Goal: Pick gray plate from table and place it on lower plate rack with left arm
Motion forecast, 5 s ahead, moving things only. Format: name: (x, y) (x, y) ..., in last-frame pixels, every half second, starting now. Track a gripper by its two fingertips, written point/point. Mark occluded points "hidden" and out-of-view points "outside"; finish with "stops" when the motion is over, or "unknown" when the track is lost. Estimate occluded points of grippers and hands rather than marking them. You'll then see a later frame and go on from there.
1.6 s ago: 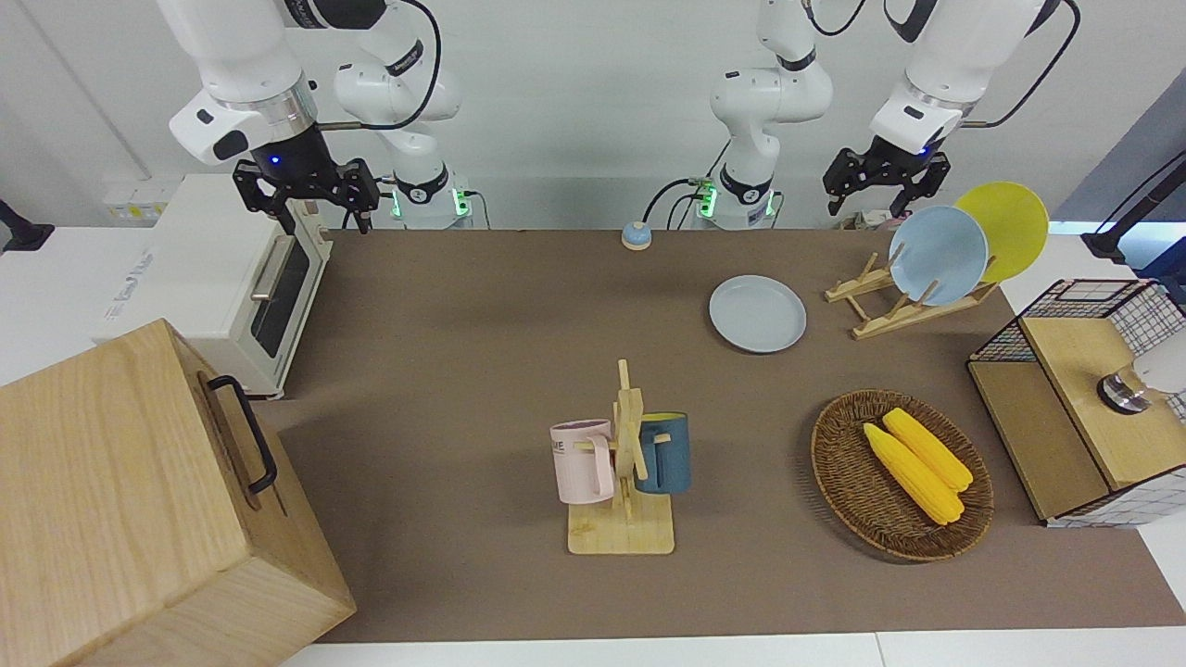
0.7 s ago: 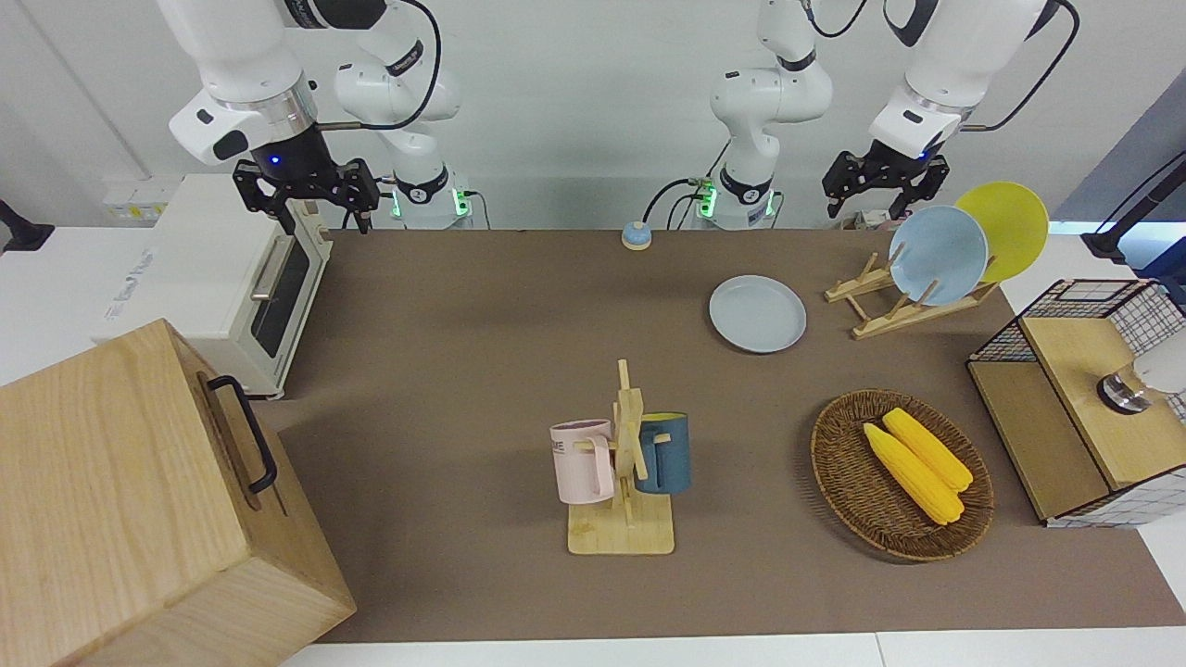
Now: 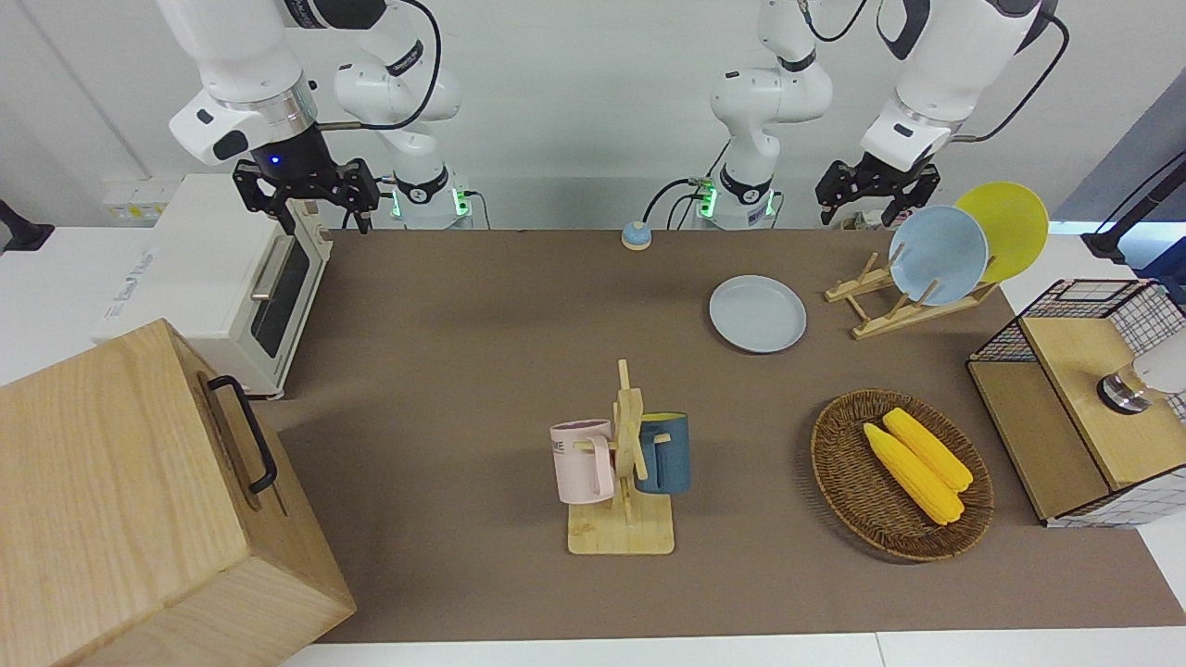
robot's left gripper: (826, 222)/(882, 223) (813, 250)/(866, 250) (802, 264)/(853, 264) (790, 285)/(838, 285) (780, 299)/(826, 299) (775, 312)/(819, 312) (771, 319)/(815, 319) (786, 325)/(800, 325) (791, 325)/(795, 325) (794, 324)/(797, 324) (811, 313)/(814, 313)

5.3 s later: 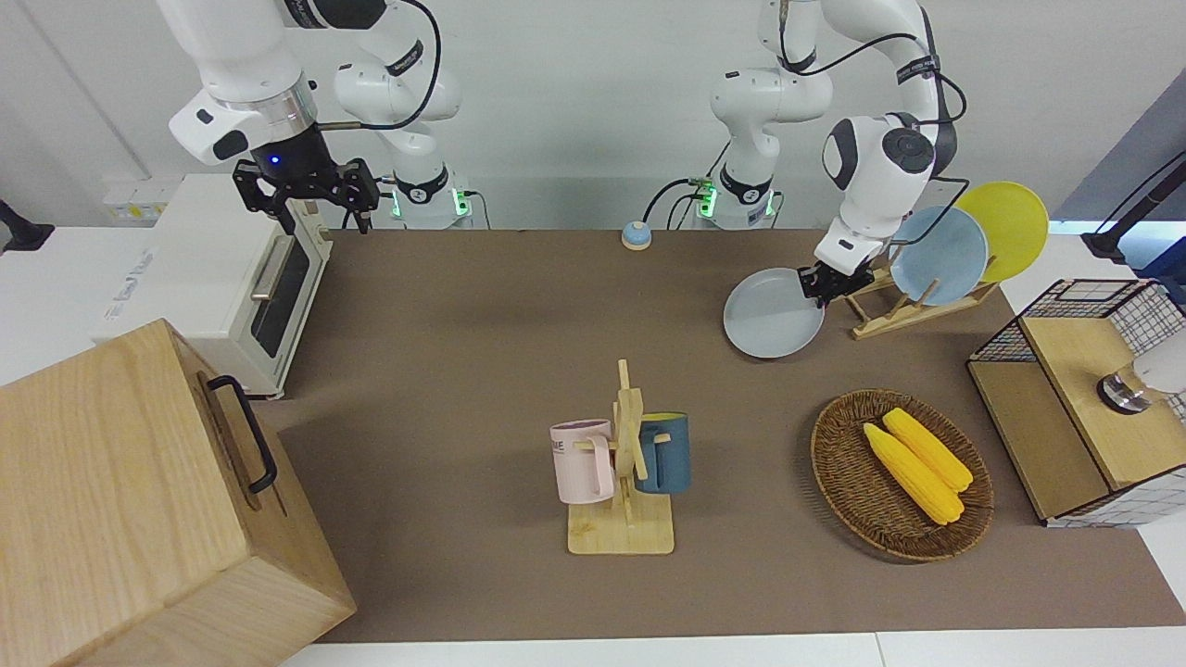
gray plate: (773, 313) (787, 290) (805, 260) (841, 243) (880, 233) (904, 230) (904, 241) (902, 255) (901, 261) (900, 267) (897, 272)
robot's left gripper: (818, 305)/(821, 305) (833, 280)/(836, 280) (851, 249)/(854, 249) (891, 224)/(894, 224) (934, 209)/(937, 208) (954, 206)/(958, 205) (946, 222)/(950, 221) (944, 233)/(947, 231) stops

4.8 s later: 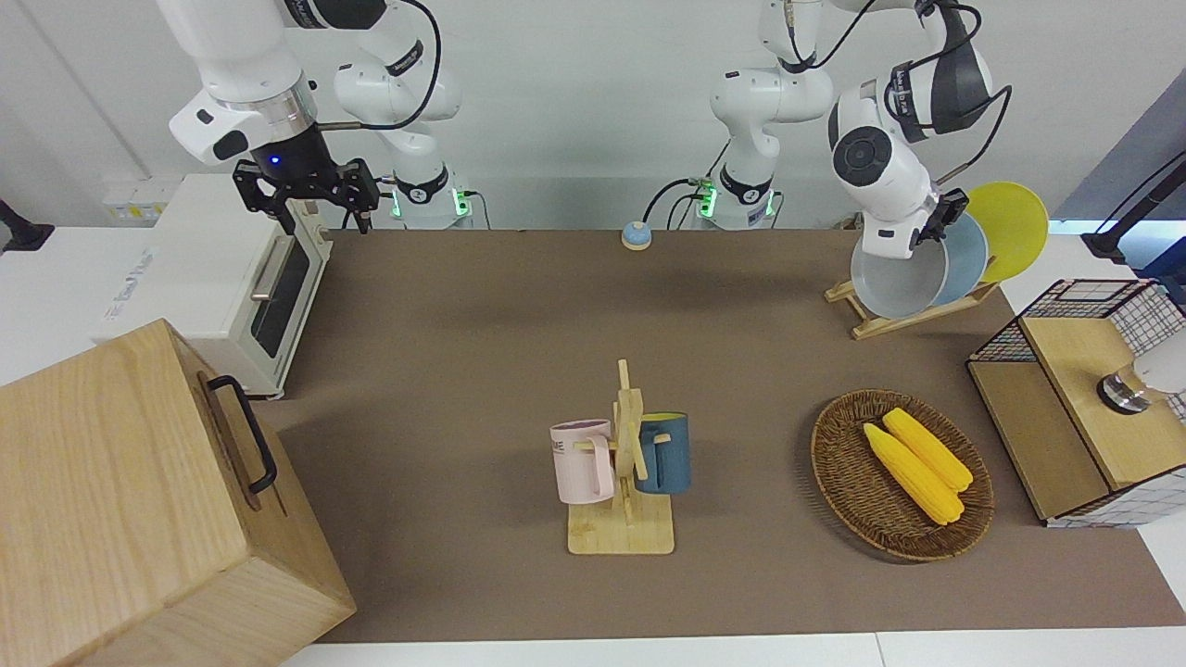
robot's left gripper: (940, 236)/(940, 236) (945, 235)/(945, 235) (925, 239)/(925, 238) (913, 244)/(913, 243) (909, 247)/(912, 244) (892, 260)/(926, 232) (882, 274)/(925, 239) (837, 284)/(883, 250) (789, 274)/(842, 255) (786, 268)/(843, 266) (810, 264)/(867, 265)

